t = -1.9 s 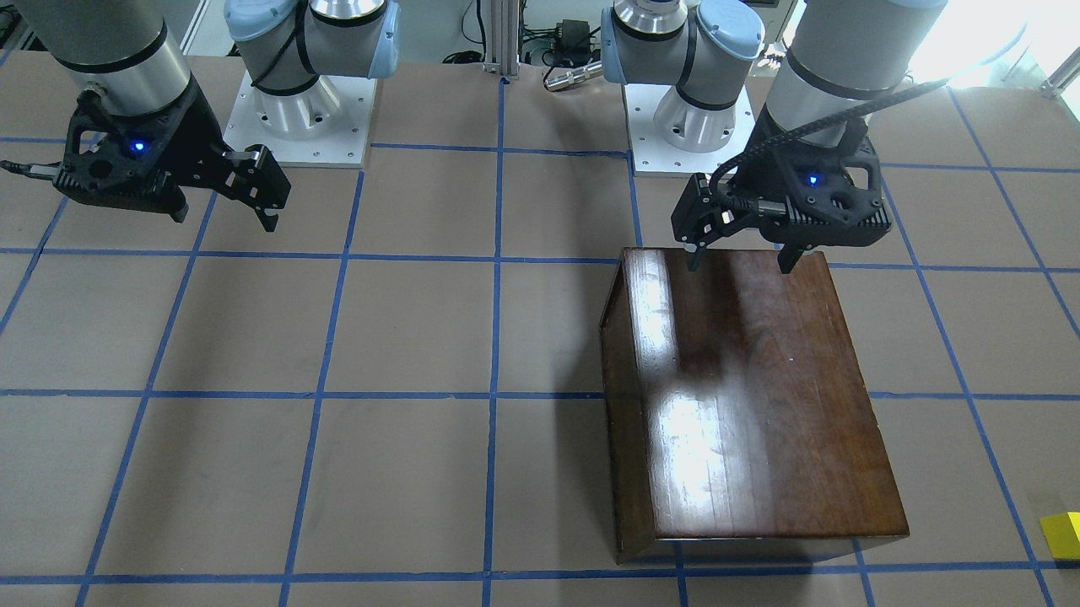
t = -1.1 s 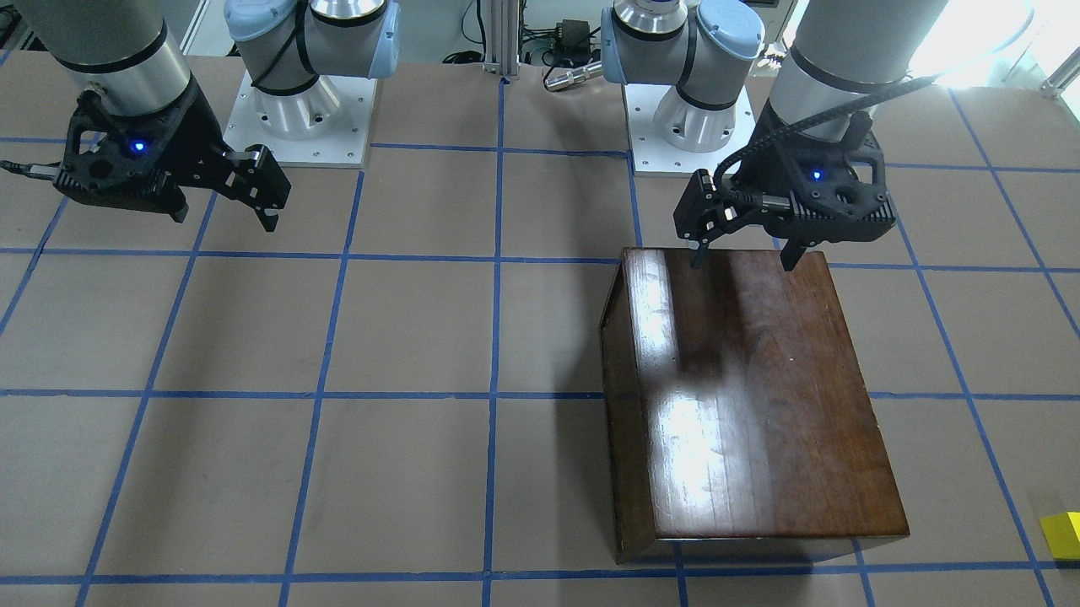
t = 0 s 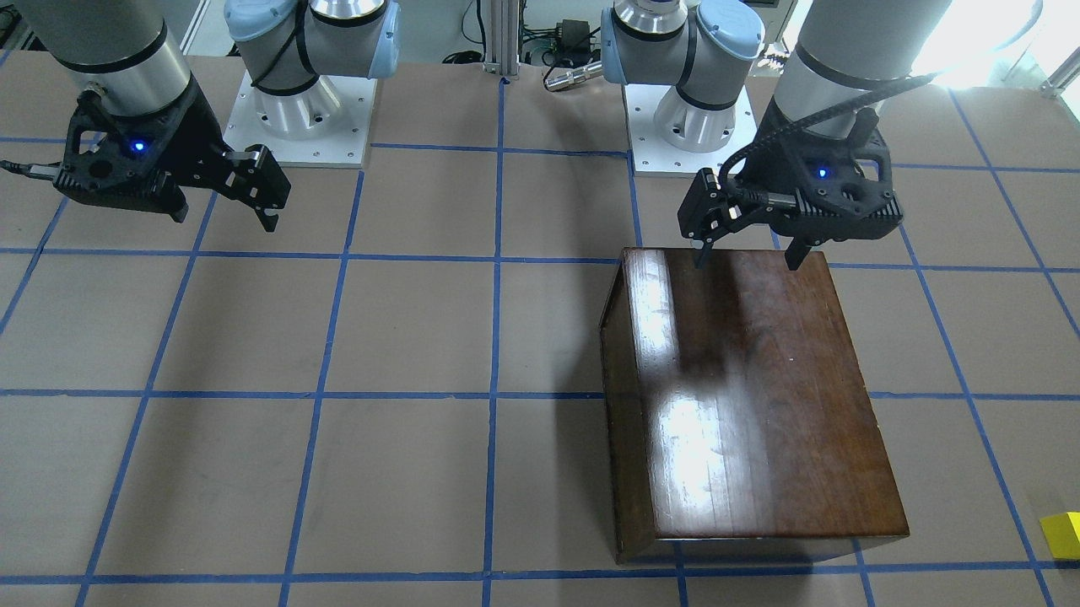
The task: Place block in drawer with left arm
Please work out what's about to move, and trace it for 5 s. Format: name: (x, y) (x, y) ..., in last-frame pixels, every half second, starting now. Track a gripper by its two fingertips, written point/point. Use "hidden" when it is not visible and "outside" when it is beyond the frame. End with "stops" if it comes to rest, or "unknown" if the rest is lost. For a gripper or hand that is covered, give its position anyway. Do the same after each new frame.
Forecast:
wooden drawer: hidden hidden hidden hidden hidden hidden hidden hidden (761, 401) (772, 401) (786, 401)
robot's left gripper: (783, 265)/(698, 263) (799, 277)/(715, 275) (893, 311)/(814, 308) (976, 334)/(906, 328) (969, 368)/(907, 358) (925, 393)/(873, 383) (895, 398)/(849, 389) (890, 401)/(845, 393) (893, 404)/(850, 396) (904, 404)/(867, 399) (925, 402)/(888, 398)

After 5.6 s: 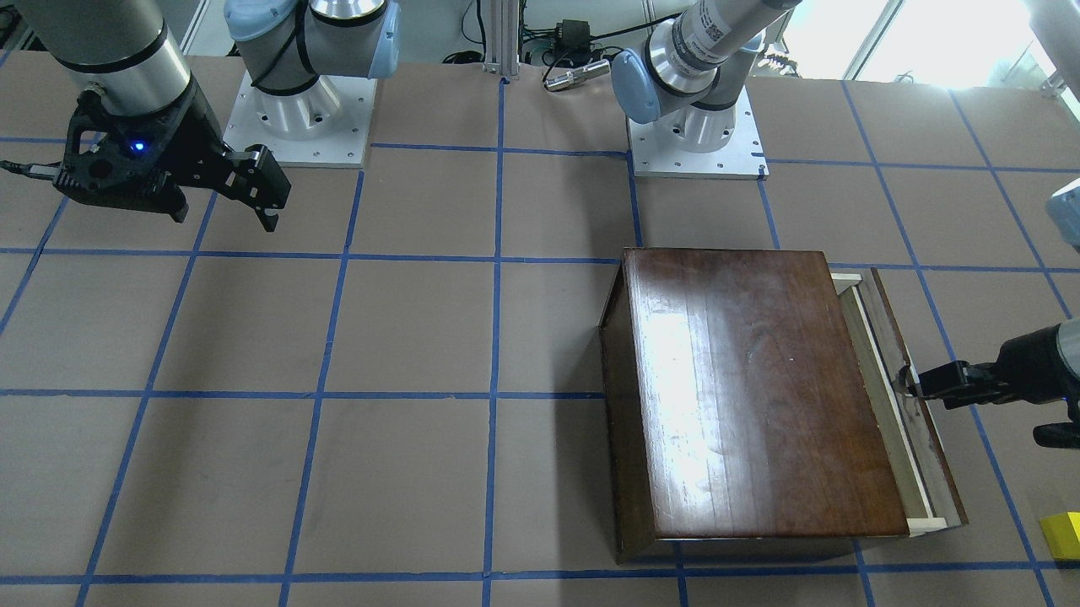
wooden drawer: (805, 401) (818, 401) (831, 401) (842, 401) (848, 401) stops
robot's left gripper: (941, 402)/(904, 398) (958, 401)/(920, 397) (977, 403)/(936, 398) (991, 403)/(949, 397) (1009, 402)/(966, 396) (1018, 403)/(973, 396) outside/(1029, 430) outside/(1070, 490) outside/(1070, 525) outside/(1064, 532) outside/(1055, 530)

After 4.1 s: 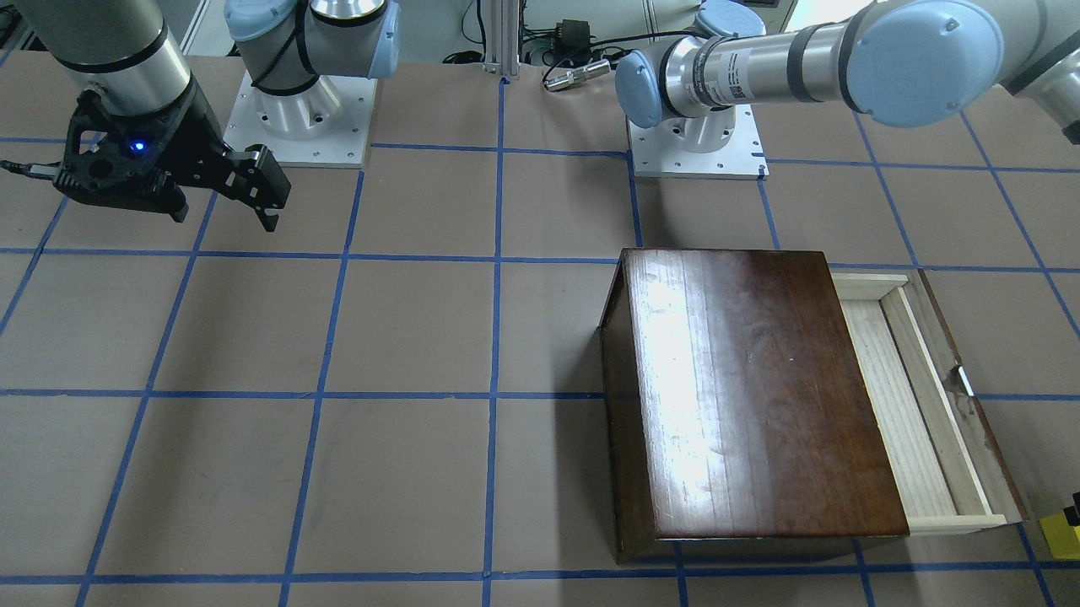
yellow block: (1065, 536) (1065, 536) (1065, 536) (1068, 522) (1075, 495) (1052, 448) (1009, 386) (969, 355) (935, 371) (901, 386) (895, 389)
robot's left gripper: outside/(1068, 529) outside/(1062, 532) outside/(1054, 530) outside/(1067, 531) outside outside/(1067, 434) (1051, 366)/(1012, 365) (971, 347)/(931, 347) (932, 367)/(892, 365) (910, 384)/(873, 383) (929, 385)/(866, 382)

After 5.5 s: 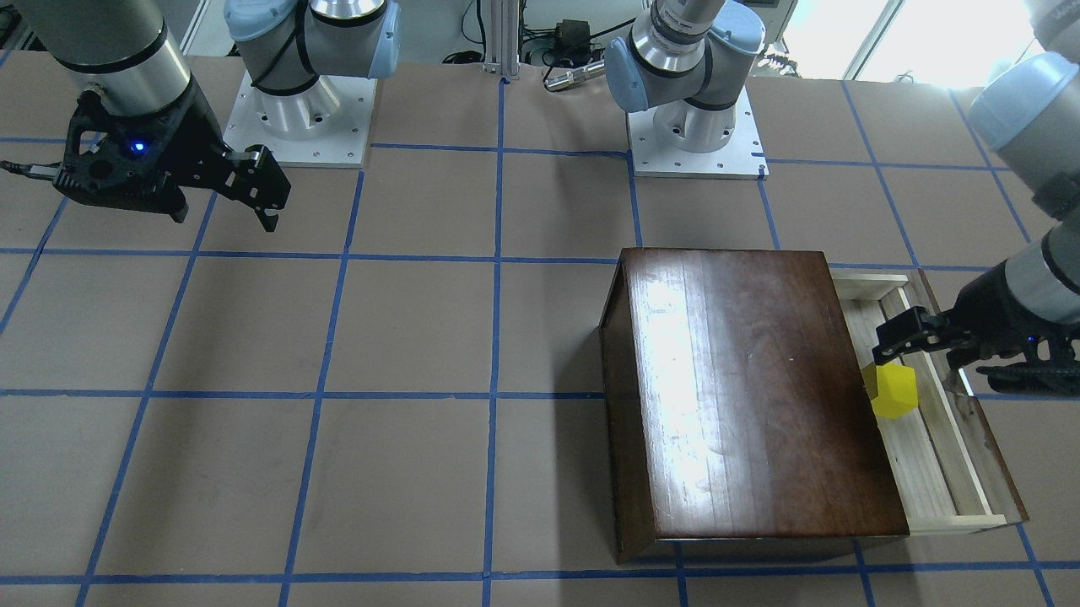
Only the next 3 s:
robot's left gripper: (951, 344)/(881, 340) (968, 255)/(891, 249) (921, 222)/(841, 217) (838, 227)/(755, 227) (800, 227)/(716, 228) (786, 239)/(702, 238) (787, 240)/(704, 239)

